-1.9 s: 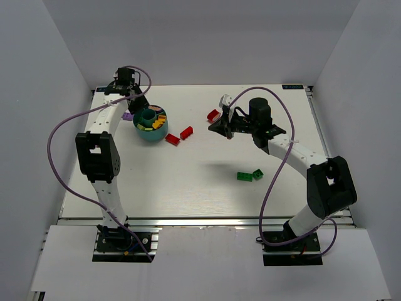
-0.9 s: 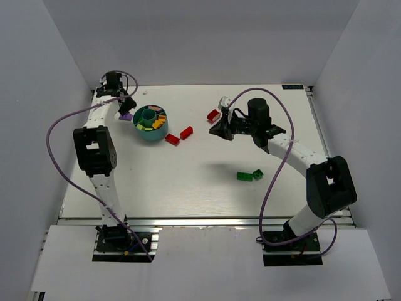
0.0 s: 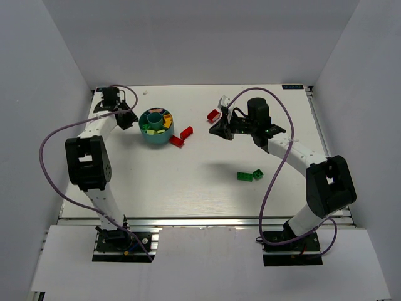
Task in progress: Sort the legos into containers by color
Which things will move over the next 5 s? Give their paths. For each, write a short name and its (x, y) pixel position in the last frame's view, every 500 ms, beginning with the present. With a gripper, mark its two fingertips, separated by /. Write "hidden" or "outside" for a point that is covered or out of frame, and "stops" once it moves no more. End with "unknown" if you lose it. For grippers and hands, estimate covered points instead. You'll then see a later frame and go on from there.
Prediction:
robot's left gripper: (132, 124)/(137, 120) (135, 129)/(140, 125) (136, 128)/(141, 123) (139, 132)/(144, 128) (145, 135)/(148, 132) (142, 129)/(147, 125) (127, 101)/(131, 98) (126, 105)/(133, 101) (115, 116)/(126, 109) (120, 124)/(128, 113) (122, 120)/(126, 111)

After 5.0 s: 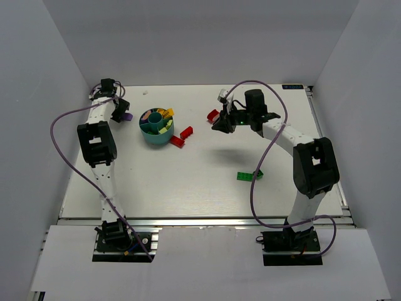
purple lego brick: (126, 117) (128, 118) (127, 109) (133, 106) (138, 104) (145, 110) (144, 113) stops
robot's left gripper: (121, 120)/(127, 111) (124, 120)/(127, 115) (123, 109)/(128, 104) (130, 104)/(136, 103) (137, 102)/(142, 102) (143, 108)/(149, 108) (142, 109)/(147, 110) (142, 110)/(148, 111) (143, 110)/(150, 111) (142, 109)/(151, 110) (124, 93)/(141, 89)
robot's right gripper: (212, 127)/(213, 125) (214, 127)/(215, 125) (215, 128)/(216, 125) (216, 128)/(217, 126) (216, 130)/(217, 127) (216, 130)/(218, 128) (217, 130)/(218, 127) (217, 130)/(218, 127) (217, 130)/(218, 127) (217, 130)/(218, 127) (216, 133)/(222, 116)

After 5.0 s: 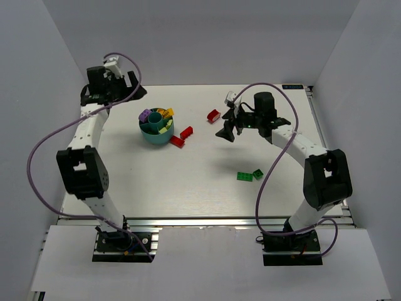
long green lego brick: (244, 177) (244, 177) (244, 177) (244, 177) (244, 177) (244, 177) (243, 178) (222, 164) (170, 131) (157, 138) (156, 136)
robot's left gripper: (129, 94)/(145, 91) (110, 125)/(123, 115) (113, 136)/(123, 124) (111, 143)/(122, 129) (112, 145)/(123, 130) (112, 146)/(123, 131) (112, 147)/(123, 132) (112, 147)/(123, 132) (113, 147)/(123, 132) (114, 150)/(124, 135) (114, 151)/(124, 135)
robot's right gripper: (216, 133)/(222, 118) (220, 122)/(220, 117) (242, 168)/(239, 157) (238, 177)/(239, 163) (238, 180)/(240, 167) (240, 182)/(243, 169) (240, 183)/(241, 177) (215, 157)/(216, 152) (159, 137)/(162, 132) (155, 132)/(159, 128) (151, 134)/(155, 130)

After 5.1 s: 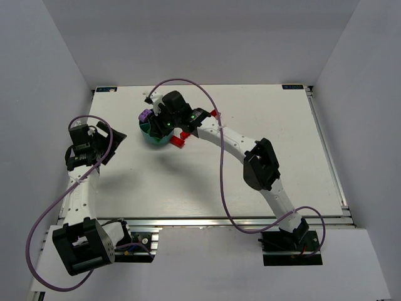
long green lego brick: (156, 136) (157, 139) (146, 122) (144, 121) (143, 120) (144, 122) (145, 124) (148, 129) (150, 130) stops
robot's left gripper: (114, 151)/(124, 135) (114, 151)/(124, 136) (114, 152)/(125, 137) (114, 154)/(125, 139) (114, 155)/(125, 140) (114, 155)/(125, 140) (114, 155)/(125, 140) (114, 155)/(125, 140) (114, 155)/(125, 140) (120, 147)/(123, 142) (125, 142)/(134, 131)
robot's right gripper: (151, 134)/(155, 130) (151, 138)/(155, 134) (143, 126)/(144, 120) (141, 123)/(143, 118) (139, 121)/(142, 116) (141, 123)/(145, 119) (142, 123)/(146, 119) (139, 131)/(150, 118) (141, 134)/(150, 118) (210, 124)/(213, 117) (268, 183)/(265, 164)

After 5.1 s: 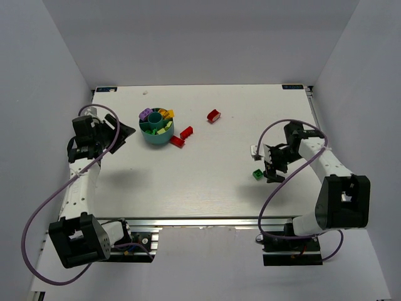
small green lego brick: (258, 174) (258, 174) (258, 174) (231, 162) (201, 148) (154, 130) (143, 127) (144, 129) hidden hidden hidden
robot's left gripper: (125, 140)/(134, 130) (125, 145)/(134, 134) (125, 147)/(134, 136) (125, 147)/(134, 136) (124, 147)/(134, 137) (115, 152)/(126, 140) (114, 153)/(125, 142) (113, 152)/(124, 141) (114, 153)/(124, 141) (119, 144)/(124, 139) (166, 129)/(179, 126)
robot's right gripper: (267, 182)/(265, 164) (251, 171)/(263, 161) (253, 177)/(265, 169) (254, 176)/(260, 172) (200, 152)/(201, 144) (144, 129)/(146, 122) (138, 124)/(141, 118) (142, 130)/(145, 124) (143, 133)/(146, 124) (146, 145)/(152, 127) (202, 109)/(202, 109)

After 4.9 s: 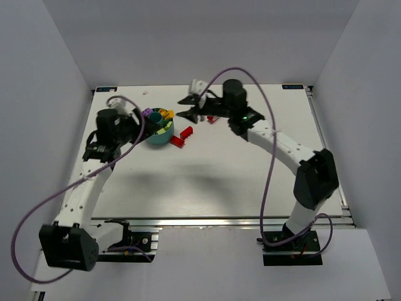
narrow red lego brick: (186, 132) (186, 132) (186, 132) (186, 132) (185, 133) (185, 133) (185, 136) (182, 127) (169, 110) (155, 111) (155, 112)
robot's left gripper: (150, 132)/(160, 126) (191, 121)/(201, 126) (191, 122)/(200, 129) (188, 126)/(196, 132) (190, 127)/(194, 130) (188, 126)/(195, 130) (185, 131)/(193, 136) (190, 127)/(196, 130) (160, 93)/(167, 93) (147, 98)/(153, 97) (149, 99)/(155, 97)
robot's right gripper: (176, 114)/(178, 104) (234, 139)/(238, 131) (235, 145)/(239, 137) (234, 146)/(238, 137) stops

